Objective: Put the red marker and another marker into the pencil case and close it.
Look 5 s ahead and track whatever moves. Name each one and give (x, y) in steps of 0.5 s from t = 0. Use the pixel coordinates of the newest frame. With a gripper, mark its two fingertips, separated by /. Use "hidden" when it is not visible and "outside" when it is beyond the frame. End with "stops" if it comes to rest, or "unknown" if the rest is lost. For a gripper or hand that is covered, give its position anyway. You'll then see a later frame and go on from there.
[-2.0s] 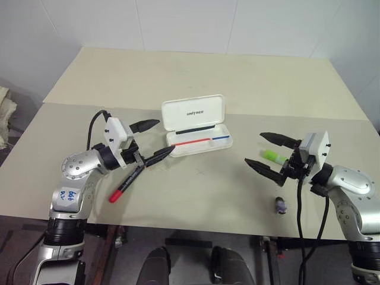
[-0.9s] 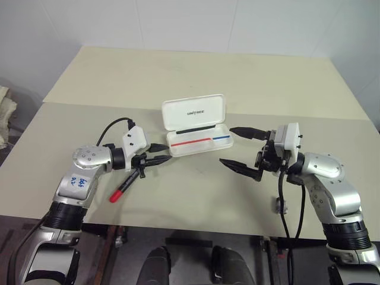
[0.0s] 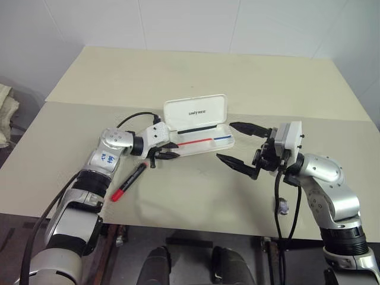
white pencil case: (198, 126) (198, 126) (201, 130) (205, 145) (203, 151) stops
black marker with red cap: (128, 182) (128, 182) (128, 182) (128, 182) (128, 182) (128, 182) (128, 182) (128, 182) (128, 182) (124, 182) (134, 161)
left gripper: (179, 147)/(180, 155) (183, 149)/(185, 155) (186, 154)/(187, 159) (185, 169)/(186, 175) (187, 173)/(187, 187) (182, 167)/(184, 194) (151, 164)/(163, 189) (111, 164)/(129, 186) (118, 171)/(136, 185) (126, 177)/(131, 182) (134, 158)/(140, 164)
right gripper: (229, 124)/(216, 154) (229, 119)/(215, 150) (229, 116)/(216, 148) (230, 118)/(218, 150) (229, 120)/(218, 151) (225, 123)/(216, 155) (221, 130)/(215, 165) (244, 151)/(246, 183) (251, 156)/(254, 189) (246, 152)/(248, 185) (243, 151)/(244, 183)

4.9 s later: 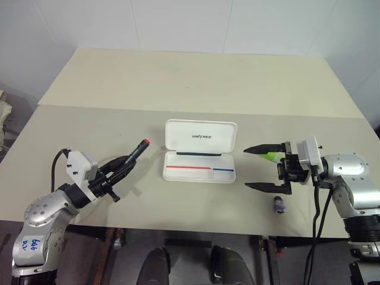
white pencil case: (201, 151) (201, 151) (199, 151) (200, 151) (200, 151) (199, 151) (198, 150) (194, 150) stops
black marker with red cap: (131, 159) (149, 169) (176, 155) (188, 158) (195, 158) (194, 157) (192, 157) (189, 156) stops
green highlighter: (280, 159) (280, 159) (280, 159) (280, 159) (280, 159) (279, 158) (277, 156) (271, 156) (265, 156) (231, 157) (194, 167)
small purple eraser: (280, 204) (280, 204) (280, 204) (280, 204) (279, 204) (278, 202) (277, 201) (274, 199) stops
left gripper: (130, 156)/(136, 162) (151, 164)/(155, 172) (179, 151)/(180, 159) (191, 150)/(192, 162) (197, 146)/(197, 167) (182, 143)/(184, 170) (168, 140)/(172, 172) (164, 139)/(168, 172) (159, 138)/(164, 172) (147, 148)/(152, 178) (142, 156)/(148, 185)
right gripper: (243, 151)/(245, 183) (242, 150)/(241, 182) (242, 148)/(239, 181) (246, 148)/(240, 179) (252, 146)/(243, 175) (267, 143)/(257, 168) (278, 140)/(270, 162) (271, 145)/(265, 161) (264, 150)/(261, 160) (230, 151)/(229, 163) (192, 161)/(192, 173)

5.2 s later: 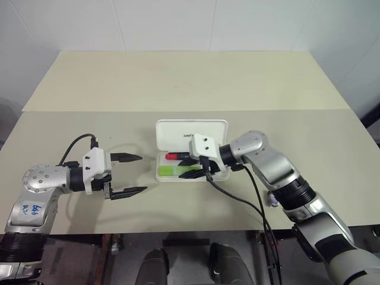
small purple eraser: (272, 198) (272, 198) (272, 198) (273, 199) (277, 201) (277, 201) (277, 201) (276, 197) (257, 179) (232, 162) (226, 167)
left gripper: (142, 158)/(148, 187) (145, 162)/(151, 192) (145, 161)/(151, 191) (148, 160)/(154, 190) (163, 159)/(168, 190) (178, 165)/(181, 197) (184, 164)/(187, 196) (182, 162)/(184, 193) (178, 161)/(182, 192) (174, 161)/(180, 191) (171, 160)/(178, 190)
right gripper: (178, 164)/(178, 176) (176, 168)/(177, 180) (174, 165)/(176, 179) (176, 151)/(180, 176) (219, 145)/(215, 172) (276, 166)/(260, 187) (292, 192)/(269, 199) (280, 196)/(266, 198) (257, 176)/(251, 180) (228, 156)/(227, 166) (224, 155)/(223, 171)

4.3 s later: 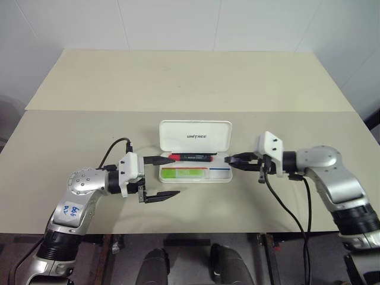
white pencil case: (196, 151) (196, 151) (195, 151) (195, 151) (197, 151) (198, 151) (199, 151) (201, 161) stops
small purple eraser: (234, 160) (228, 165) (222, 170) (218, 174) (219, 174) (220, 174) (221, 174) (223, 174) hidden hidden hidden
left gripper: (176, 161)/(180, 192) (173, 160)/(178, 191) (169, 159)/(176, 190) (167, 158)/(175, 188) (153, 153)/(158, 165) (156, 143)/(156, 146) (163, 126)/(164, 128) (174, 130)/(175, 132) (189, 156)/(189, 157) (197, 160)/(197, 161) (168, 144)/(173, 158)
right gripper: (230, 157)/(229, 164) (226, 156)/(225, 169) (221, 155)/(221, 174) (216, 150)/(216, 176) (252, 141)/(247, 168) (260, 138)/(253, 165) (258, 137)/(249, 164) (254, 139)/(244, 165) (254, 142)/(243, 168) (252, 144)/(240, 170) (248, 142)/(237, 167)

